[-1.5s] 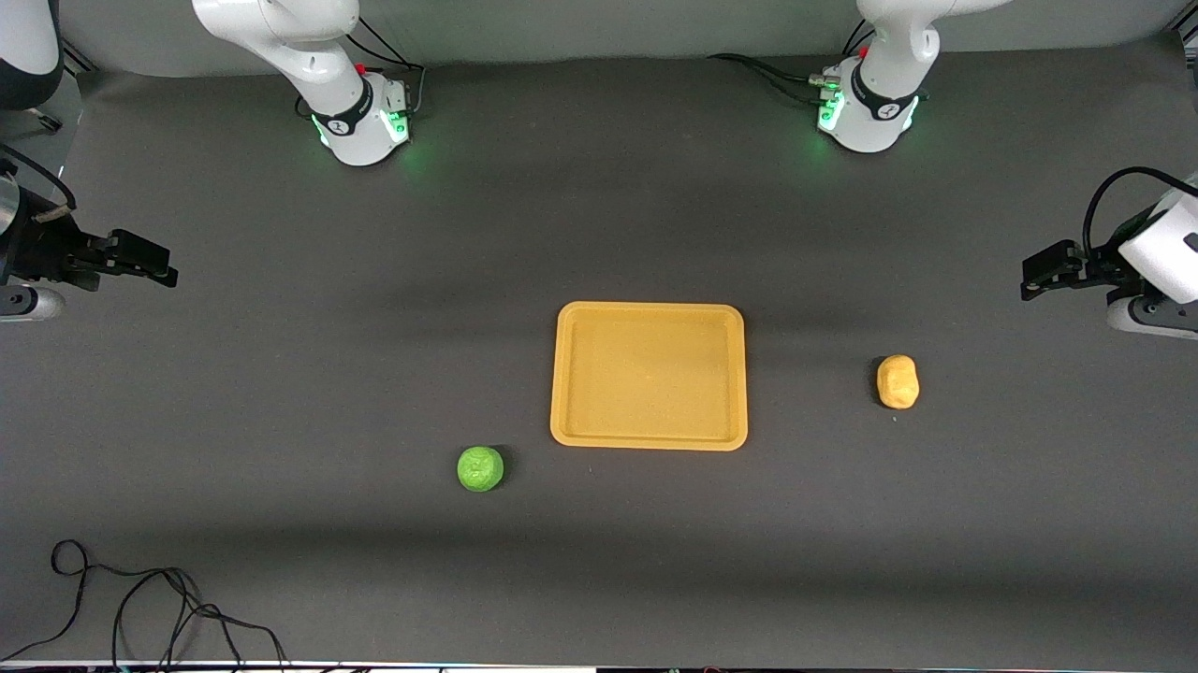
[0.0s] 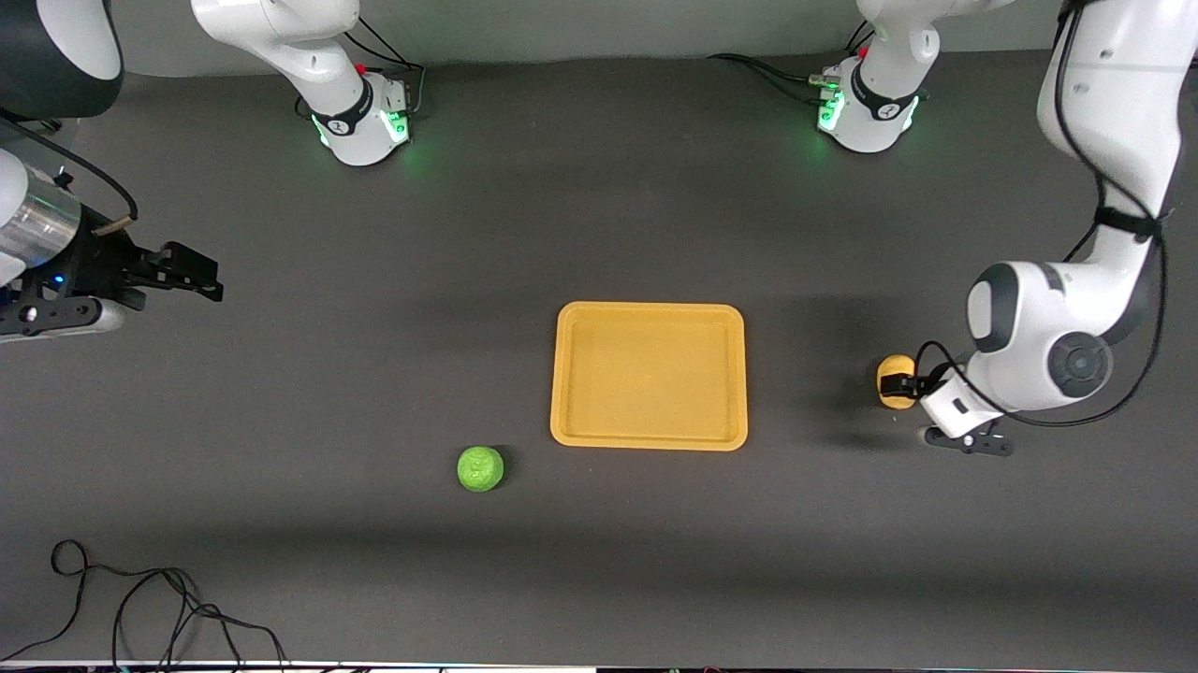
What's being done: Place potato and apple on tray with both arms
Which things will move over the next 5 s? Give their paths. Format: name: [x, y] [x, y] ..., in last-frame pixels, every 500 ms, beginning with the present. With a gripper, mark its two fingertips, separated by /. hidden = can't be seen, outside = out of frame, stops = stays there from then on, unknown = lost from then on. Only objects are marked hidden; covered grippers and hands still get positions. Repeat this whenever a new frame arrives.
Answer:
yellow potato: [898, 381] [900, 378] [902, 374] hidden hidden hidden [717, 374] stops
green apple: [481, 467] [481, 467] [481, 467] [481, 467] [481, 467] [475, 470] [467, 475] [497, 456] [555, 420] [613, 385] [640, 376]
robot's left gripper: [887, 391]/[937, 399] [885, 386]/[916, 392] [810, 382]/[845, 385] [706, 375]/[738, 377] [701, 379]/[733, 381] [695, 379]/[742, 383] [724, 367]/[782, 370] [884, 339]/[957, 343] [1001, 351]/[1080, 352] [1008, 326]/[1088, 333] [1032, 318]/[1113, 321]
robot's right gripper: [148, 303]/[219, 295] [302, 332]/[373, 330] [386, 385]/[453, 386] [420, 431]/[477, 434] [440, 448]/[492, 450] [449, 459]/[493, 461] [450, 471]/[486, 473] [402, 425]/[445, 427] [515, 323]/[560, 325] [621, 326]/[661, 329] [619, 370]/[653, 375]

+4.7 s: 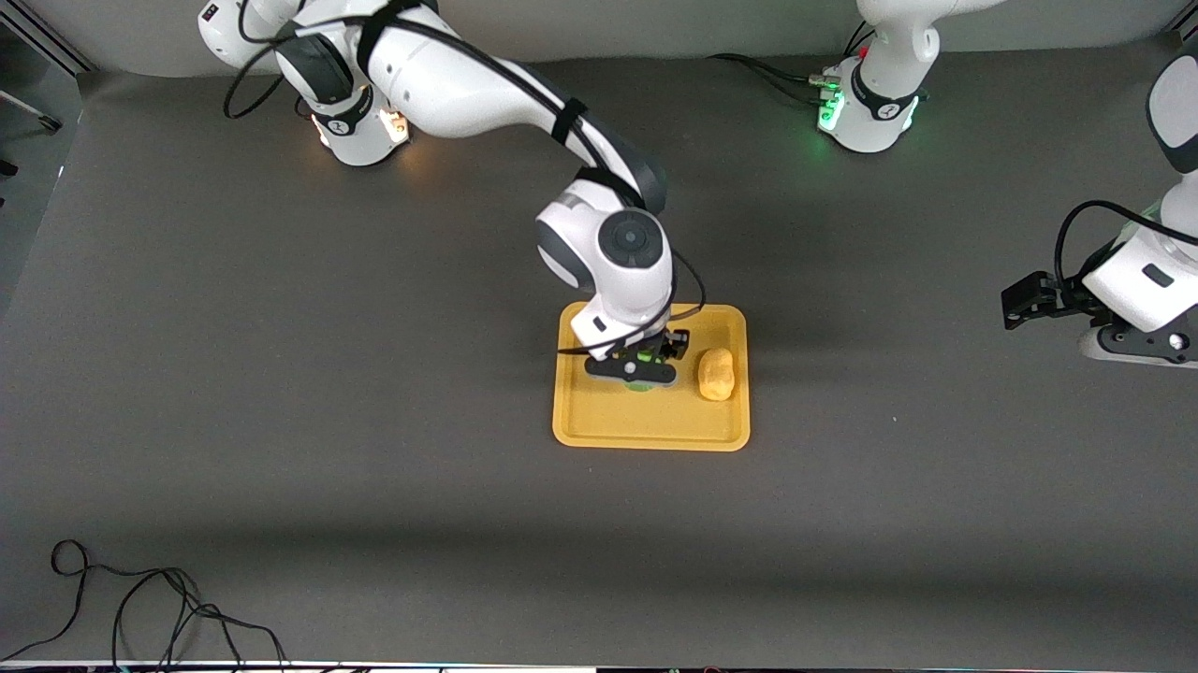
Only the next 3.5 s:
robot's left gripper: [1012, 322]/[1092, 328] [1058, 318]/[1138, 318] [1076, 305]/[1157, 306] [1071, 283]/[1153, 288] [1065, 284]/[1147, 290] [1071, 279]/[1154, 285] [1061, 293]/[1148, 302] [1058, 293]/[1143, 302]
robot's right gripper: [622, 357]/[658, 361] [618, 371]/[651, 376] [620, 374]/[656, 378] [604, 355]/[659, 363] [440, 292]/[511, 302] [223, 298]/[295, 302] [109, 295]/[177, 299] [104, 296]/[172, 300]

